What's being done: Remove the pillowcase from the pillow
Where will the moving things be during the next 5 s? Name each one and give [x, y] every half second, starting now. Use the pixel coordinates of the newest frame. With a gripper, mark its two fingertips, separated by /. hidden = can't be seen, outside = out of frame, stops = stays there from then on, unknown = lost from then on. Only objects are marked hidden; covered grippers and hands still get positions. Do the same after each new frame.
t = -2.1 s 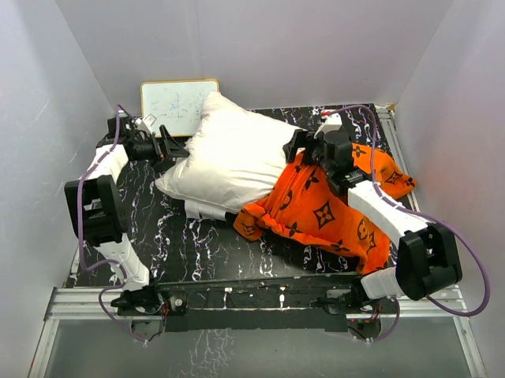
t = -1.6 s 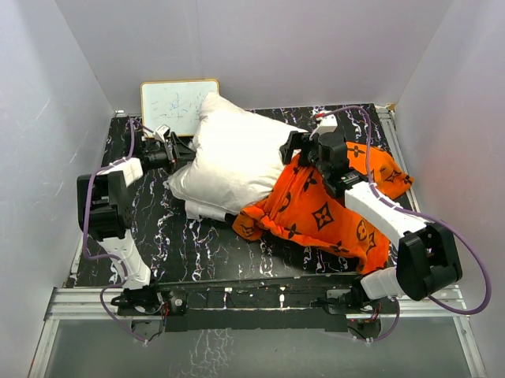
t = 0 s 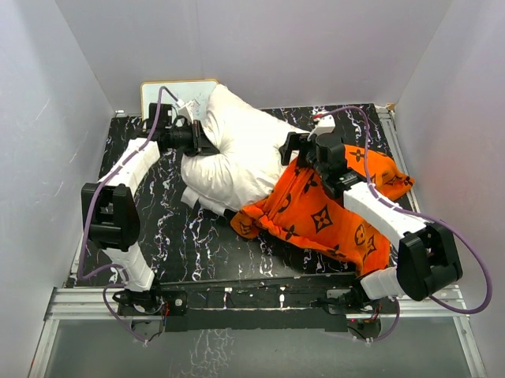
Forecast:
white pillow: [259, 172] [228, 151] [213, 142] [207, 149] [205, 152] [203, 152] [197, 152] [209, 161] [215, 165] stops
orange patterned pillowcase: [327, 206] [282, 201] [261, 199] [259, 198] [258, 198] [257, 197] [256, 195] [263, 193] stops
robot's left gripper: [219, 153]/[220, 153] [177, 85]/[179, 86] [162, 88]/[164, 90] [141, 103]/[143, 104] [141, 105]/[144, 107] [142, 106]/[144, 108] [132, 105]/[135, 107] [51, 66]/[53, 66] [107, 129]/[129, 132] [123, 161]/[141, 169] [110, 141]/[129, 156]
robot's right gripper: [278, 149]/[304, 148] [280, 151]/[305, 149] [308, 177]/[334, 183] [329, 184]/[351, 198] [315, 174]/[335, 188] [314, 177]/[325, 183] [324, 172]/[325, 173] [350, 171]/[351, 172] [346, 174]/[347, 175] [342, 171]/[343, 172] [340, 168]/[341, 168]

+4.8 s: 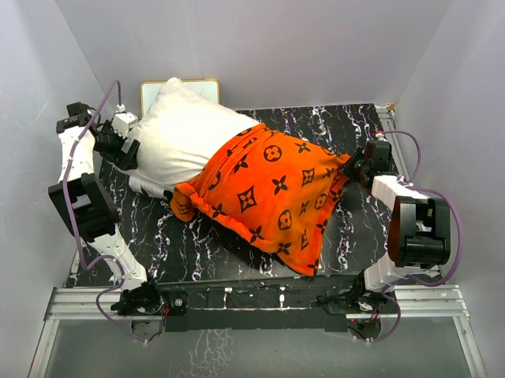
white pillow: [215, 165] [215, 165] [241, 164] [221, 166] [205, 167] [198, 165] [193, 162] [192, 160] [194, 159] [193, 156] [191, 152]
orange patterned pillowcase: [265, 192] [264, 192] [288, 186] [272, 189] [260, 191] [254, 190] [247, 189] [246, 189] [247, 187] [246, 181] [244, 173]
robot's left gripper: [119, 153]/[137, 167] [124, 152]/[141, 165] [161, 183]/[167, 190] [135, 171]/[136, 172] [111, 173]/[112, 174] [103, 174]/[104, 175] [99, 161]/[100, 161] [100, 159]/[101, 160] [104, 157]/[106, 158] [104, 155]/[105, 155] [100, 155]/[101, 155]
robot's right gripper: [340, 168]/[341, 169] [339, 168]/[340, 168] [333, 166]/[334, 167] [343, 163]/[344, 164] [354, 161]/[355, 162] [315, 160]/[341, 164] [261, 240]/[285, 225] [273, 236]/[301, 233] [264, 248]/[289, 236] [272, 237]/[275, 236] [295, 221]/[297, 221]

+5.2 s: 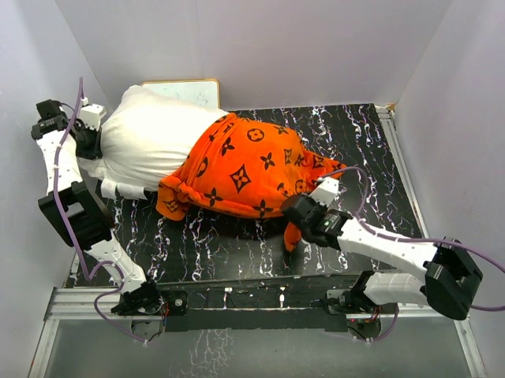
white pillow: [191, 151] [198, 147] [201, 147] [198, 148] [192, 149] [186, 150] [181, 151] [179, 152] [179, 153] [178, 158] [175, 165]
orange patterned pillowcase: [243, 171] [257, 157] [266, 156] [273, 156] [269, 162] [265, 167] [261, 173] [260, 174] [260, 173] [263, 181] [268, 192]
robot's left gripper: [98, 155]/[100, 156] [104, 164]/[105, 164] [104, 166]/[106, 166] [102, 166]/[103, 166] [96, 164]/[98, 164] [82, 160]/[84, 161] [86, 144]/[88, 145] [85, 146]/[86, 147] [85, 151]/[87, 152] [81, 154]/[83, 155] [76, 165]/[77, 165]
robot's right gripper: [302, 210]/[304, 211] [338, 184]/[339, 185] [356, 186]/[356, 188] [370, 180]/[371, 182] [384, 175]/[384, 177] [399, 165]/[407, 186] [314, 134]/[339, 137] [290, 142]/[313, 137] [291, 147]/[304, 146] [332, 152]/[333, 152] [370, 164]/[371, 166]

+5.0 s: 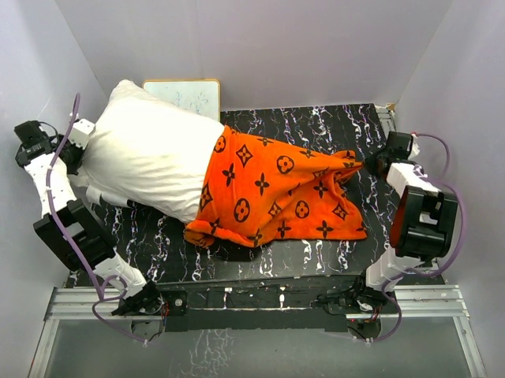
white pillow: [176, 165] [168, 169] [165, 170] [165, 170] [165, 170] [165, 170] [165, 170] [165, 170] [165, 170] [167, 176] [166, 181]
orange patterned pillowcase: [268, 192] [259, 192] [256, 192] [256, 192] [256, 192] [256, 192] [255, 192] [253, 192] [253, 192] [260, 197] [264, 202]
robot's left gripper: [77, 164]/[78, 165] [63, 170]/[64, 171] [63, 169]/[65, 169] [63, 168]/[65, 169] [64, 168]/[65, 169] [64, 168]/[66, 169] [65, 168]/[66, 169] [66, 168]/[67, 169] [66, 170]/[67, 171] [70, 176]/[72, 176] [68, 185]/[69, 185]
robot's right gripper: [366, 163]/[367, 164] [352, 144]/[368, 156] [302, 163]/[326, 159] [319, 169]/[344, 172] [342, 161]/[363, 174] [323, 159]/[340, 173] [293, 160]/[311, 172] [277, 158]/[289, 165] [298, 163]/[300, 163] [355, 163]/[356, 164] [370, 164]/[371, 166]

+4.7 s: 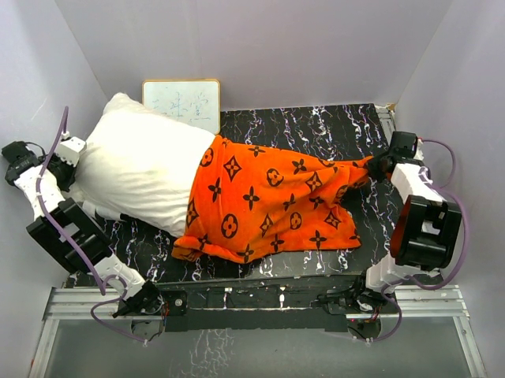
white pillow: [168, 179] [164, 182] [154, 181] [157, 178] [170, 177] [170, 177] [171, 176] [173, 168] [173, 163] [164, 182] [173, 183]
orange patterned pillowcase: [264, 200] [264, 204] [260, 201] [259, 199] [257, 205] [257, 205] [258, 202] [265, 191] [289, 175] [337, 186] [353, 178]
robot's left gripper: [70, 180]/[72, 181] [68, 184]/[69, 185] [51, 184]/[52, 185] [62, 176]/[64, 177] [73, 160]/[75, 161] [73, 161]/[74, 162] [71, 161]/[73, 162] [72, 164]/[74, 165] [74, 169]/[75, 169] [59, 174]/[60, 174] [65, 173]/[67, 174]
robot's right gripper: [367, 168]/[368, 169] [376, 172]/[377, 174] [398, 157]/[398, 159] [374, 129]/[389, 149] [259, 216]/[284, 197] [243, 262]/[260, 238] [250, 240]/[266, 228] [286, 204]/[289, 204] [333, 170]/[335, 171] [402, 152]/[403, 154] [389, 126]/[390, 128]

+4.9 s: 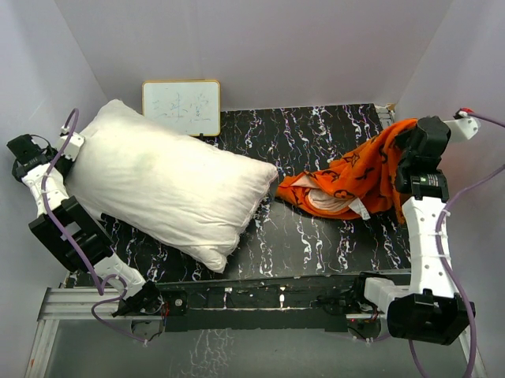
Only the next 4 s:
white pillow: [164, 183] [208, 180] [238, 184] [235, 185] [235, 185] [239, 187] [239, 187] stops
orange patterned pillowcase: [358, 179] [334, 173] [359, 175] [361, 175] [361, 173] [361, 168] stops
robot's left gripper: [60, 174]/[62, 175] [118, 160]/[119, 161] [139, 172]/[156, 184] [97, 125]/[126, 140] [121, 161]/[148, 164] [139, 180]/[163, 179] [139, 180]/[162, 177] [146, 174]/[171, 174] [146, 174]/[171, 174]
robot's right gripper: [409, 127]/[410, 129] [326, 121]/[328, 122] [353, 138]/[376, 151] [385, 113]/[415, 131] [358, 147]/[386, 159] [363, 184]/[388, 198] [359, 184]/[383, 198] [336, 183]/[362, 186] [334, 183]/[360, 184]

